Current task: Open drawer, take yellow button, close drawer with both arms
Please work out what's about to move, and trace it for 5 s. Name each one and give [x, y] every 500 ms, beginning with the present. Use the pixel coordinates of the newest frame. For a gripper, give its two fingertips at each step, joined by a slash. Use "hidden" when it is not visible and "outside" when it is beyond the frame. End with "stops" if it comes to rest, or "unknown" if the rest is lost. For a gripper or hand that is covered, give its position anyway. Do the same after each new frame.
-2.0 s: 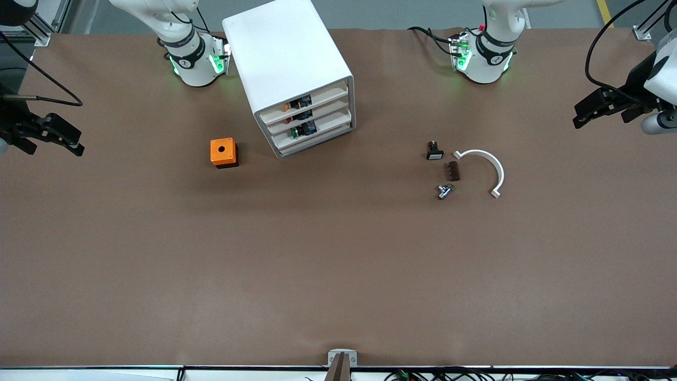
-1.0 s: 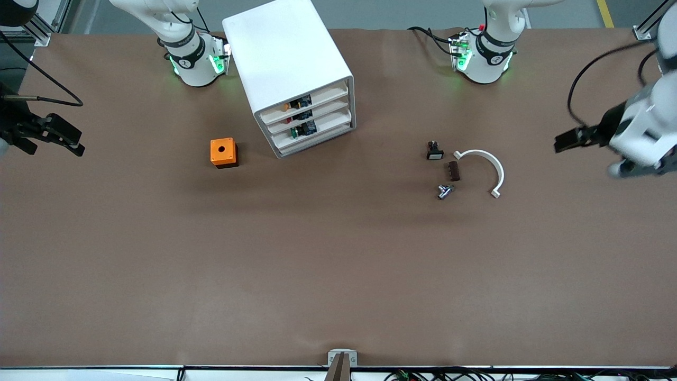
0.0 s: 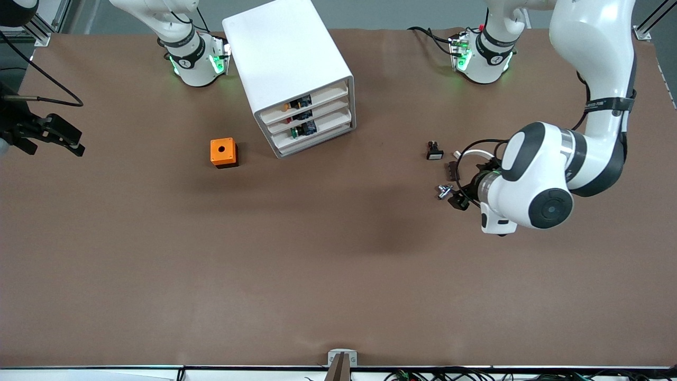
yellow push button: [297, 104] [297, 104] [297, 104] [297, 104] [297, 104] [297, 104] [301, 111] [316, 139] [317, 151] stops
white drawer: [293, 73] [293, 73] [293, 73] [293, 73] [293, 73] [293, 73] [296, 81] [310, 114] [314, 126] stops
robot's left gripper: [453, 191]/[477, 167] [418, 178]/[430, 148] [373, 154]/[373, 127] [344, 136]/[341, 118] [325, 117]/[320, 102] [320, 108]/[316, 98] [318, 105]/[317, 102] [338, 143]/[337, 139] [339, 158]/[338, 149] [369, 195]/[366, 169] [426, 230]/[427, 195]
robot's right gripper: [37, 151]/[81, 152] [37, 151]/[81, 153] [37, 151]/[81, 153] [37, 151]/[81, 153] [37, 151]/[81, 153] [39, 153]/[83, 155] [43, 155]/[86, 157] [60, 163]/[102, 163] [112, 169]/[148, 175] [175, 153]/[206, 170] [251, 141]/[273, 166]

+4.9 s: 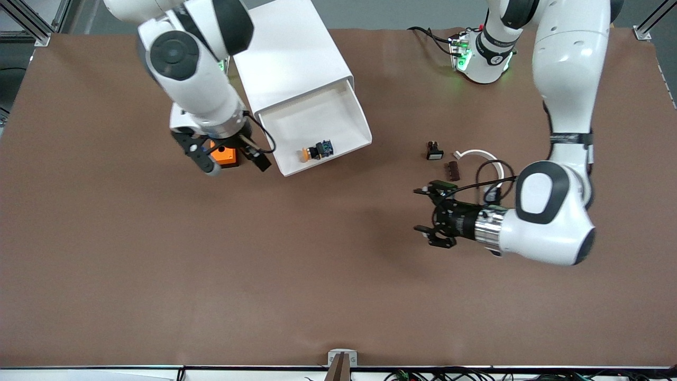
yellow push button: [317, 151] [317, 151] [317, 151] [318, 152] [318, 152] [306, 158] [236, 194] [180, 224] [154, 243] [157, 249] [159, 252]
white drawer: [314, 126] [314, 126] [314, 126] [314, 126] [314, 126] [314, 126] [314, 126] [314, 126] [314, 126] [312, 119] [306, 105]
robot's left gripper: [417, 226]/[416, 192] [469, 235]/[473, 198] [490, 229]/[509, 199] [500, 220]/[527, 199] [488, 212]/[521, 196] [482, 206]/[515, 191] [455, 199]/[490, 189] [420, 202]/[454, 197] [376, 186]/[409, 181] [337, 174]/[366, 165] [321, 145]/[350, 136]
robot's right gripper: [241, 142]/[264, 166] [298, 138]/[314, 164] [316, 137]/[331, 162] [318, 143]/[327, 159] [319, 145]/[326, 156] [309, 149]/[316, 160] [233, 184]/[244, 192] [157, 218]/[170, 222] [147, 238]/[160, 240] [153, 243]/[164, 244] [153, 247]/[165, 247]

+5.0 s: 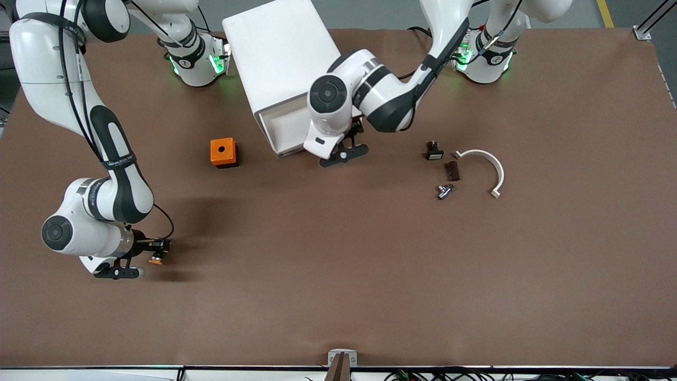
white drawer: [306, 105] [300, 90] [294, 76] stops
robot's left gripper: [321, 145]/[350, 135] [312, 124]/[340, 115] [309, 117]/[337, 108] [323, 142]/[351, 131] [402, 205]/[431, 187] [479, 212]/[515, 196] [532, 180]/[574, 172] [547, 166]/[592, 160] [558, 151]/[604, 145] [574, 131]/[620, 127] [571, 127]/[617, 124]
robot's right gripper: [153, 247]/[165, 247] [135, 253]/[162, 253] [99, 246]/[131, 246] [63, 216]/[101, 215] [41, 186]/[83, 184] [45, 180]/[86, 178] [47, 175]/[88, 176] [48, 171]/[89, 172] stops

